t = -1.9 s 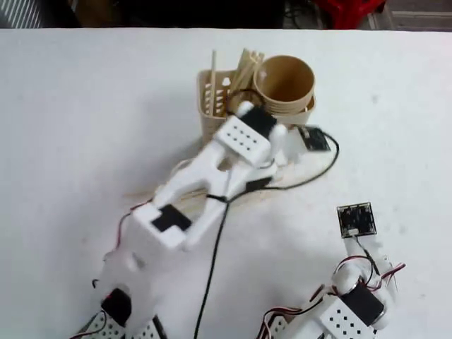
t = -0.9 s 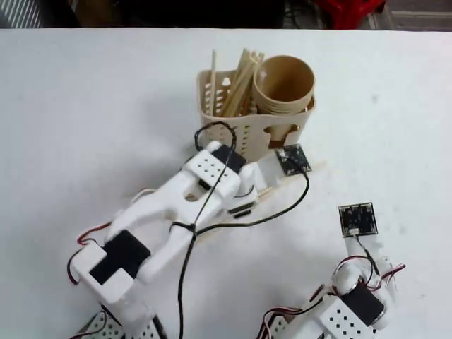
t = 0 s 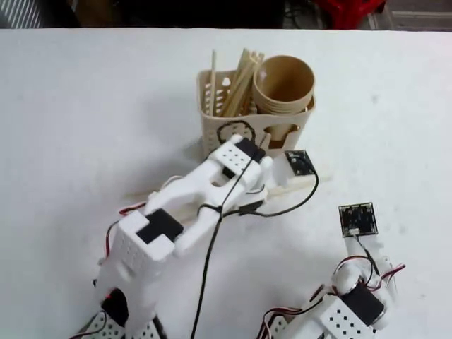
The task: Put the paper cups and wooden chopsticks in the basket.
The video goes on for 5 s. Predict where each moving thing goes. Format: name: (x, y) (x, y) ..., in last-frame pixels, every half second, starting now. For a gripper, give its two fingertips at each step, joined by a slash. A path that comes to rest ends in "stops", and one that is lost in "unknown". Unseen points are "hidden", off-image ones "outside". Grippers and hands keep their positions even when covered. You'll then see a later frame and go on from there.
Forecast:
wooden chopstick: (256, 194) (261, 169) (260, 69) (246, 56) (238, 59) (229, 90) (227, 97) stops
left gripper: (246, 194)/(249, 200) (239, 172)/(242, 179) (249, 73)/(255, 78) (247, 37)/(256, 41) (233, 61)/(240, 65) (216, 77)/(231, 85) (206, 114)/(220, 125) (197, 158)/(207, 172) (199, 187)/(208, 204) (212, 191)/(220, 208) (214, 192)/(219, 206)
right gripper: (361, 256)/(368, 255) (361, 256)/(368, 255) (337, 244)/(344, 242) (330, 243)/(337, 240) stops

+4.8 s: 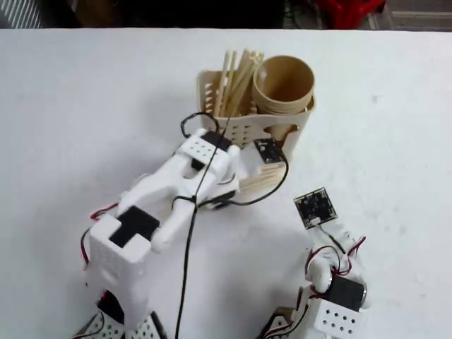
beige plastic basket: (254, 119) (254, 119) (254, 119) (254, 119) (254, 119) (254, 119) (254, 119) (254, 119) (257, 120) (270, 125) (268, 126)
stack of brown paper cups: (283, 92) (283, 92) (283, 92) (283, 92) (283, 92) (283, 92) (283, 92) (283, 92) (286, 92) (301, 94) (298, 93)
wooden chopstick: (227, 97) (227, 97) (227, 97) (227, 97) hidden hidden hidden (227, 97) (229, 98) (242, 102) (239, 103)
wooden chopstick: (215, 201) (213, 201) (212, 195) (210, 189) (230, 117) (243, 68) (229, 99) (229, 99) (231, 100) (244, 104) (241, 105)
wooden chopstick: (209, 196) (209, 197) (208, 192) (207, 185) (227, 116) (241, 68) (232, 97) (232, 97) (235, 98) (248, 102) (245, 103)
wooden chopstick: (206, 180) (206, 180) (206, 180) (206, 180) (206, 180) (206, 180) (206, 180) (206, 180) (207, 181) (208, 187) (207, 189)
left gripper: (213, 191)/(220, 207) (214, 194)/(217, 203) (214, 188)/(217, 196) (213, 180)/(217, 188) (233, 105)/(240, 112) (243, 46)/(255, 53) (209, 59)/(225, 68) (160, 113)/(177, 123) (154, 159)/(169, 171) (168, 172)/(183, 186) (169, 176)/(183, 192)

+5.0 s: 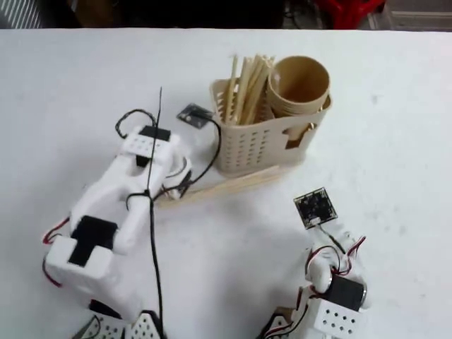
wooden chopstick: (215, 190) (215, 191) (214, 192) (212, 195) (209, 199) (207, 204) (205, 213) (199, 217) (198, 215) (201, 213) (206, 196)
wooden chopstick: (212, 189) (211, 190) (210, 190) (209, 191) (206, 193) (203, 195) stops
wooden chopstick: (202, 189) (201, 189) (200, 190) (196, 191) (189, 191) (182, 191) stops
wooden chopstick: (207, 189) (206, 190) (204, 191) (202, 192) (197, 192) (193, 193) stops
left gripper: (169, 176)/(183, 192) (176, 183)/(188, 199) (183, 190)/(193, 207) (186, 196)/(195, 213) (183, 200)/(192, 216) (181, 205)/(189, 220) (177, 210)/(185, 226) (191, 211)/(197, 227) (206, 202)/(212, 219) (212, 202)/(216, 214) (218, 188)/(221, 195)

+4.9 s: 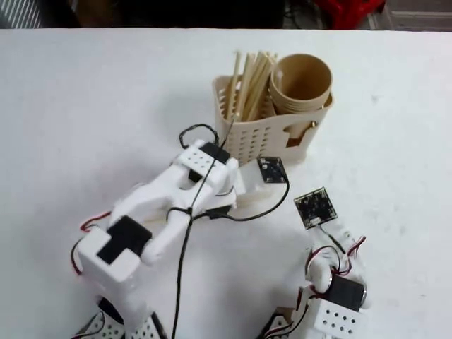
wooden chopstick: (203, 210) (218, 137) (232, 64) (238, 73) (238, 106) (229, 113) (231, 117) stops
wooden chopstick: (201, 194) (201, 194) (201, 194) (201, 194) (201, 194) (201, 194) (200, 202) (194, 218) stops
wooden chopstick: (179, 190) (179, 190) (179, 190) (179, 190) (179, 190) (179, 190) (180, 201) (182, 214) stops
wooden chopstick: (192, 193) (192, 193) (192, 193) (192, 193) (192, 193) (192, 193) (193, 200) (195, 212) stops
wooden chopstick: (226, 186) (226, 186) (226, 186) (226, 186) (226, 186) (226, 186) (225, 194) (225, 203) stops
left gripper: (215, 204)/(218, 211) (229, 124)/(234, 130) (243, 44)/(250, 49) (260, 17)/(276, 25) (189, 55)/(206, 64) (162, 167)/(177, 179) (167, 182)/(180, 197) (161, 188)/(174, 202) (177, 206)/(186, 222) (181, 209)/(189, 222) (186, 212)/(192, 223)

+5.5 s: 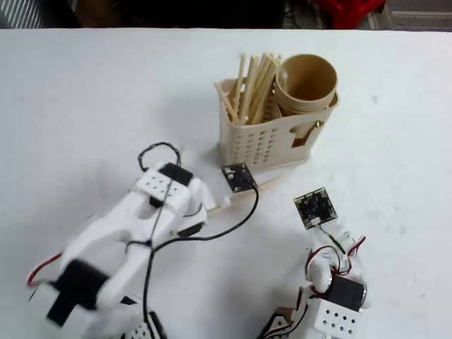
wooden chopstick: (194, 218) (210, 126) (246, 67) (255, 100) (255, 100) (255, 99) (256, 98) stops
wooden chopstick: (182, 214) (182, 214) (182, 214) (182, 214) (182, 214) (182, 214) (181, 213) (178, 209) (169, 200) (142, 185) (189, 103)
left gripper: (189, 215)/(192, 222) (198, 135)/(204, 141) (240, 68)/(249, 73) (250, 51)/(268, 60) (172, 99)/(189, 109) (179, 194)/(189, 208) (179, 199)/(189, 213) (181, 200)/(188, 209) (170, 195)/(175, 201) (152, 170)/(158, 176) (192, 93)/(199, 98)

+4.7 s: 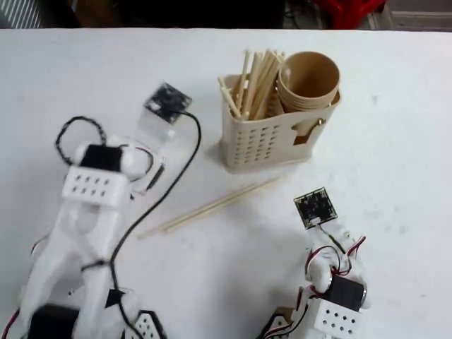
wooden chopstick: (131, 179) (218, 65) (261, 46) (290, 69) (290, 69) (290, 69) (290, 69) (290, 69) (284, 62) (280, 61) (280, 62)
left gripper: (146, 160)/(152, 165) (215, 60)/(223, 64) (261, 45)/(273, 51) (252, 54)/(269, 64) (285, 71)/(299, 83) (291, 58)/(305, 72) (288, 51)/(302, 65) (287, 60)/(299, 71) (285, 56)/(291, 62) (280, 55)/(287, 61) (278, 58)/(285, 64)

